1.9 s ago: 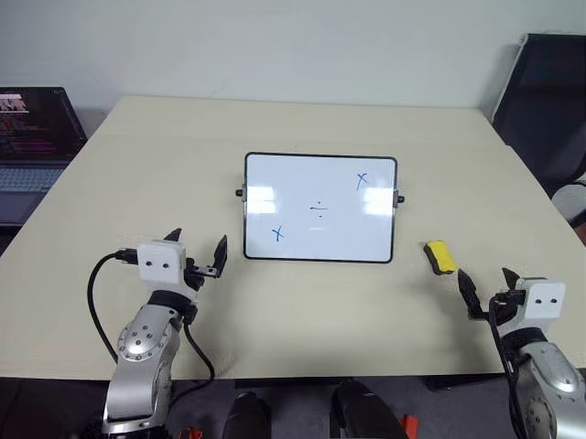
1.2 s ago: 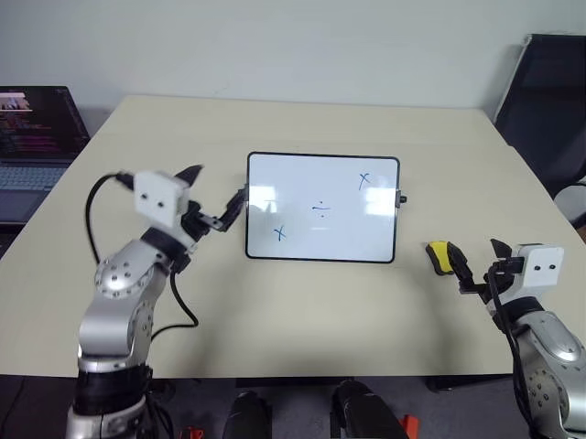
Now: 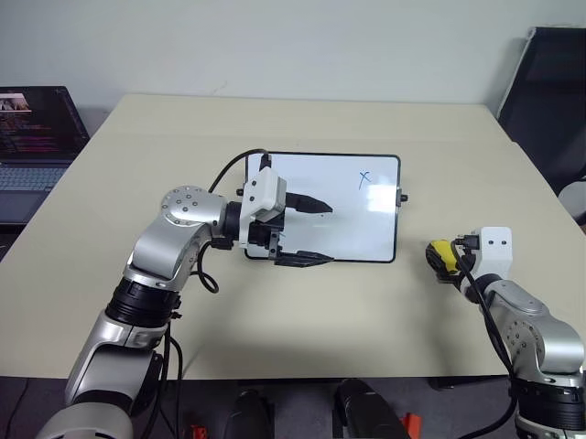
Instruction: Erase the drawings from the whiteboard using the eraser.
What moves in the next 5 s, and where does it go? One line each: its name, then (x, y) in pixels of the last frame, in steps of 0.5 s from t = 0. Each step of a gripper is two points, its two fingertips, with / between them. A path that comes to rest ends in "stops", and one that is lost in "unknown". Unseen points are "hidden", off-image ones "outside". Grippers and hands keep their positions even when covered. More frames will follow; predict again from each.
yellow and black eraser: (441, 257) (444, 255) (442, 246) (411, 212) (387, 180) (371, 180) (371, 183) (377, 185) (375, 195) (367, 222) (358, 236)
left gripper: (332, 211)/(334, 259) (327, 218)/(329, 266) (309, 214)/(318, 258) (299, 192)/(316, 230) (292, 184)/(313, 220) (282, 185)/(303, 220) (277, 191)/(298, 225) (283, 190)/(305, 225) (274, 194)/(297, 228) (242, 210)/(268, 239) (237, 209)/(265, 238)
right gripper: (428, 247)/(457, 241) (429, 245)/(453, 242) (424, 236)/(449, 233) (390, 206)/(416, 201) (369, 177)/(390, 170) (357, 180)/(375, 170) (358, 184)/(375, 172) (364, 187)/(381, 174) (358, 194)/(377, 183) (346, 221)/(369, 210) (336, 234)/(360, 222)

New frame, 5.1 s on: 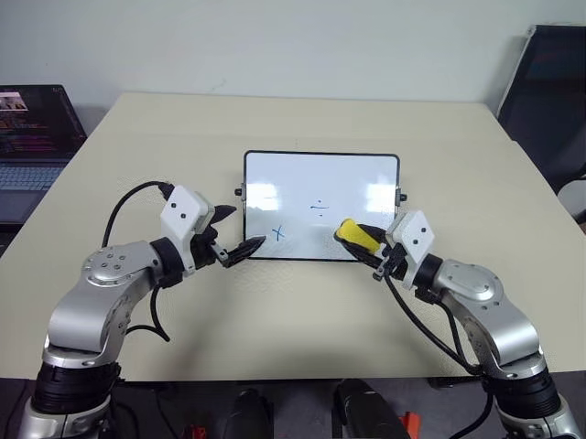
yellow and black eraser: (356, 238) (349, 230) (330, 202) (336, 197) (320, 207) (326, 227) (331, 235) (344, 237) (358, 238) (357, 251) (347, 254)
left gripper: (237, 209)/(266, 237) (227, 218)/(255, 247) (232, 221)/(257, 252) (239, 218)/(265, 249) (244, 214)/(268, 246) (245, 214)/(270, 246) (243, 214)/(269, 246) (232, 217)/(260, 244) (221, 219)/(251, 243) (215, 221)/(249, 243) (202, 227)/(237, 247)
right gripper: (334, 236)/(358, 224) (328, 229)/(349, 217) (315, 204)/(331, 191) (322, 199)/(338, 187) (307, 210)/(321, 196) (312, 230)/(326, 216) (316, 238)/(331, 224) (326, 237)/(345, 225) (337, 236)/(359, 226) (334, 248)/(358, 238) (326, 255)/(346, 242)

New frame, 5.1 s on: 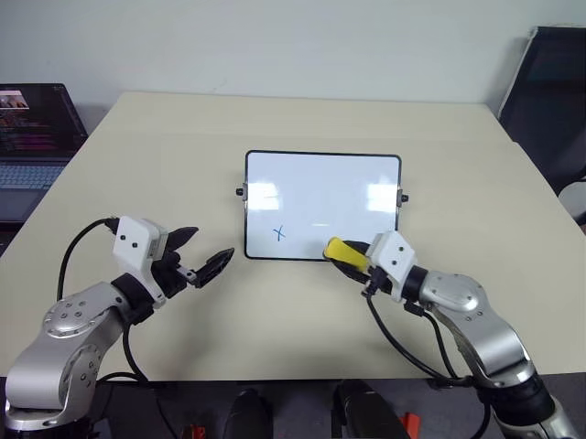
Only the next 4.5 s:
yellow and black eraser: (345, 253) (301, 227) (295, 247) (289, 240) (310, 220) (354, 211) (431, 235) (461, 253) (455, 263) (458, 264)
left gripper: (199, 229)/(234, 248) (194, 239)/(226, 263) (203, 247)/(231, 275) (215, 240)/(241, 270) (236, 229)/(260, 263) (276, 219)/(295, 259) (352, 227)/(359, 272) (386, 239)/(386, 283) (337, 228)/(349, 266) (227, 229)/(260, 248)
right gripper: (324, 255)/(343, 241) (288, 233)/(298, 214) (284, 255)/(288, 237) (278, 248)/(283, 230) (297, 225)/(308, 208) (338, 211)/(357, 198) (415, 230)/(438, 224) (448, 240)/(475, 237) (437, 232)/(478, 234) (404, 258)/(446, 253)

